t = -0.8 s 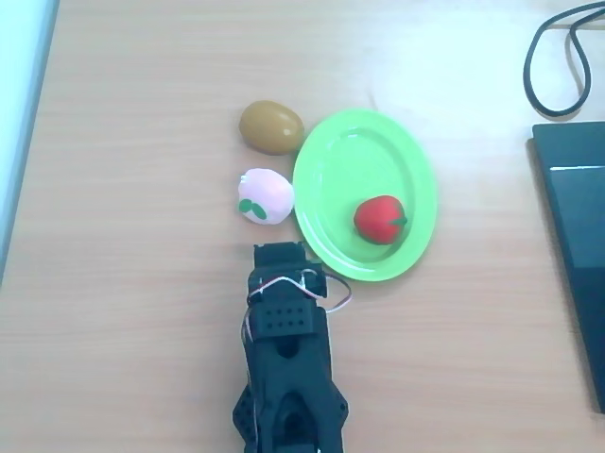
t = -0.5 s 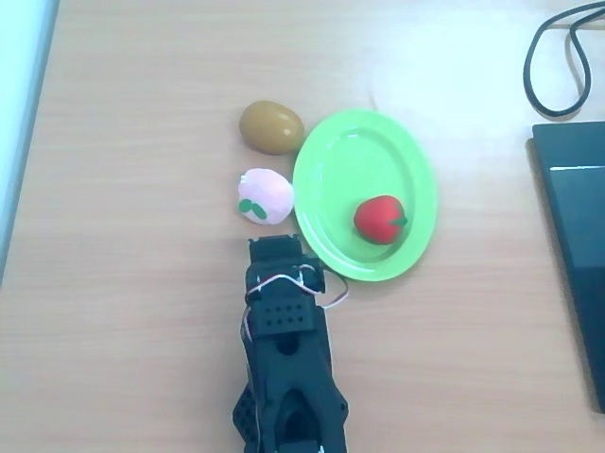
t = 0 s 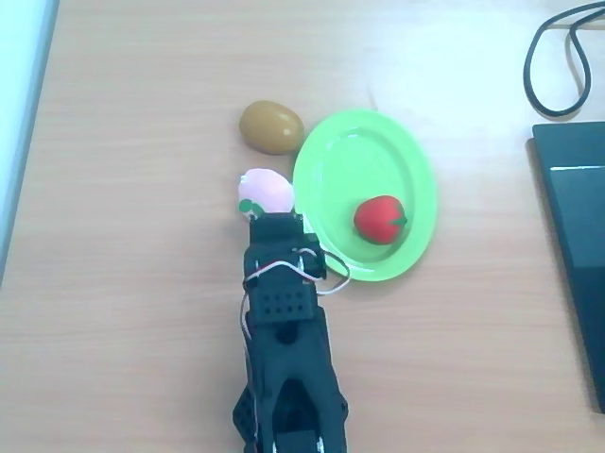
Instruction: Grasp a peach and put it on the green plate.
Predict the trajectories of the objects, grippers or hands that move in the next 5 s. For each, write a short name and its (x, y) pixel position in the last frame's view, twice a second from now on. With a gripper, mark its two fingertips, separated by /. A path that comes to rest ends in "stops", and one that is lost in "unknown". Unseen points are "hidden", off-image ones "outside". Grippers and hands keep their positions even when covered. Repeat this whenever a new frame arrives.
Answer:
pink peach with green leaves: (266, 196) (266, 196) hidden (266, 196) hidden hidden hidden (258, 188) (253, 185) (248, 167) (278, 148)
black robot gripper: (278, 238)/(279, 243) (270, 210)/(270, 218) (278, 176)/(266, 208) (285, 167)/(267, 213) (285, 162)/(262, 218) (283, 170)/(260, 222) (279, 174)/(258, 220) (274, 173)/(256, 213) (268, 170)/(253, 209) (266, 153)/(250, 191) (296, 138)/(276, 173)

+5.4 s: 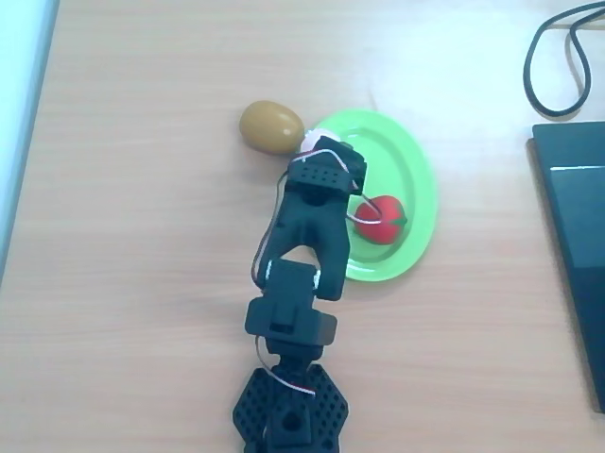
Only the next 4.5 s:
pink peach with green leaves: (323, 157) (332, 167) stops
black robot gripper: (344, 148)/(318, 180) (353, 159)/(325, 189) (359, 160)/(326, 192) (347, 159)/(318, 185) (321, 157)/(305, 171) (291, 171)/(287, 175) (261, 179)/(260, 183) (257, 200)/(257, 204) (265, 230)/(265, 235) (274, 260)/(274, 266)

